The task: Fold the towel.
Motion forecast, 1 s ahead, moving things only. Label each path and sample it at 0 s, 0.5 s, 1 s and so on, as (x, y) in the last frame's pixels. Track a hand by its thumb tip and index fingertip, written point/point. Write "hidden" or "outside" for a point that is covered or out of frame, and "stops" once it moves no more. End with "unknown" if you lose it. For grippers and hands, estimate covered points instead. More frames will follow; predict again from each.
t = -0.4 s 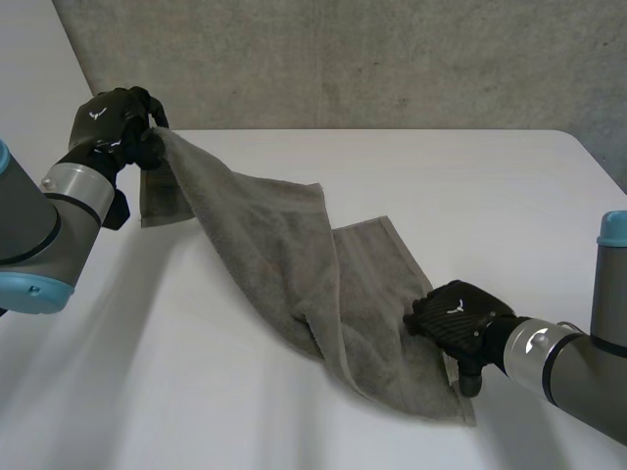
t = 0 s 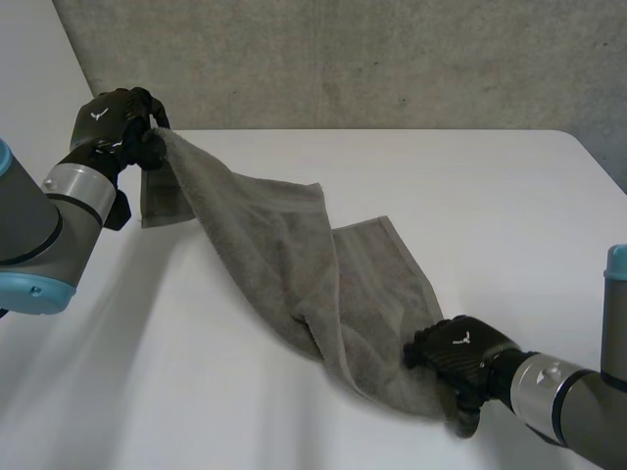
gray towel: (313, 282) (312, 279) (299, 261)
right robot hand: (465, 430)/(409, 359) (452, 408)/(408, 366) (444, 330)/(426, 305)

